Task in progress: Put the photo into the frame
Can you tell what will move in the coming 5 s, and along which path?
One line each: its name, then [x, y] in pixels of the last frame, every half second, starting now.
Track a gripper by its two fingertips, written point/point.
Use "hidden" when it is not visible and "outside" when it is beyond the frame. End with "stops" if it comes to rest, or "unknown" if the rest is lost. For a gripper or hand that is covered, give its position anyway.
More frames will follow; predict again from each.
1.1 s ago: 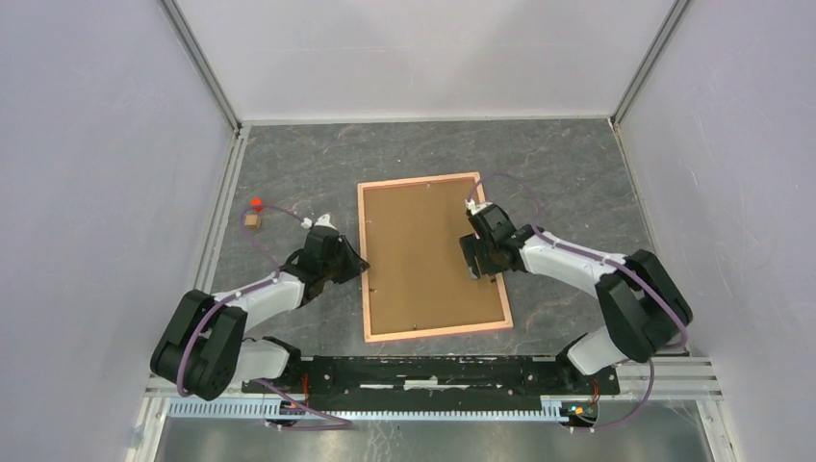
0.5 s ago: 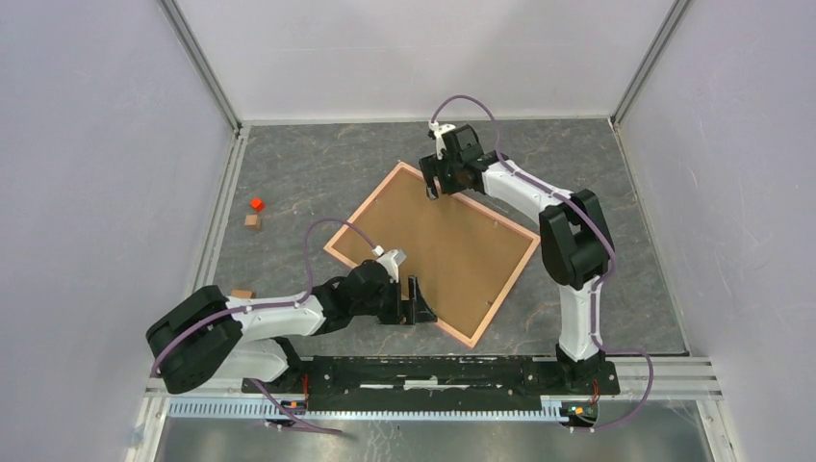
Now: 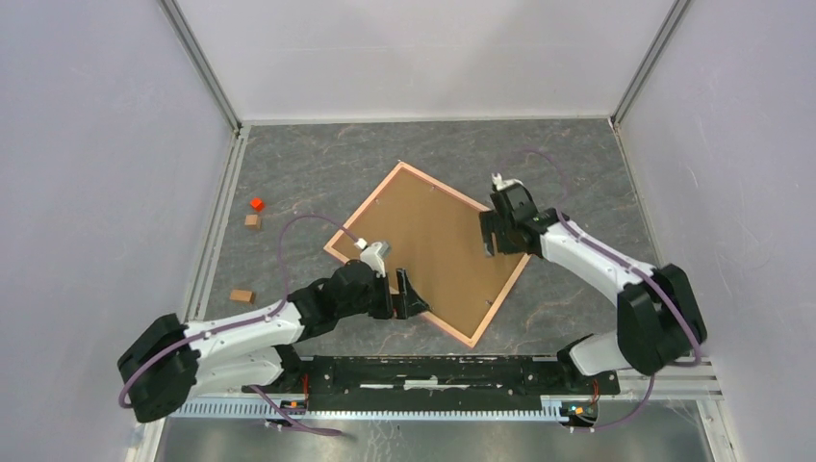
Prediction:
pink picture frame with photo: [433, 248] [433, 248] [430, 246] [415, 241] [412, 240] [412, 240] [412, 240] [410, 238] [408, 231] [421, 210] [454, 192]
robot's left gripper: [401, 304]/[426, 305] [401, 275]/[430, 281] [455, 305]/[480, 335] [462, 307]/[473, 342] [433, 301]/[449, 340] [434, 299]/[453, 336] [448, 306]/[466, 342] [454, 313]/[466, 349] [445, 306]/[447, 315] [452, 268]/[455, 274] [443, 203]/[450, 209]
robot's right gripper: [492, 248]/[522, 244] [508, 274]/[524, 280] [514, 269]/[514, 269] [505, 244]/[505, 244] [499, 235]/[511, 243] [486, 267]/[496, 272] [490, 271]/[490, 271] [489, 265]/[489, 265] [487, 257]/[488, 257] [520, 160]/[557, 174] [630, 151]/[675, 172]

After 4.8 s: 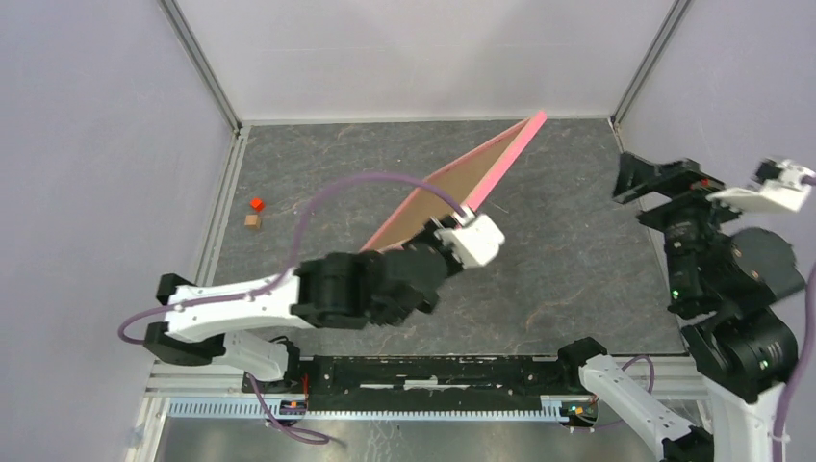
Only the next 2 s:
pink picture frame with photo: [446, 195] [471, 186] [501, 203] [510, 219] [500, 240]
robot's left gripper: [452, 225]/[457, 232] [422, 174]/[428, 177] [412, 181]/[414, 178] [419, 213]/[421, 210] [374, 240]/[396, 221]
robot's right gripper: [623, 148]/[668, 168] [598, 159]/[644, 175] [578, 174]/[624, 185] [572, 182]/[619, 191] [573, 185]/[620, 193]

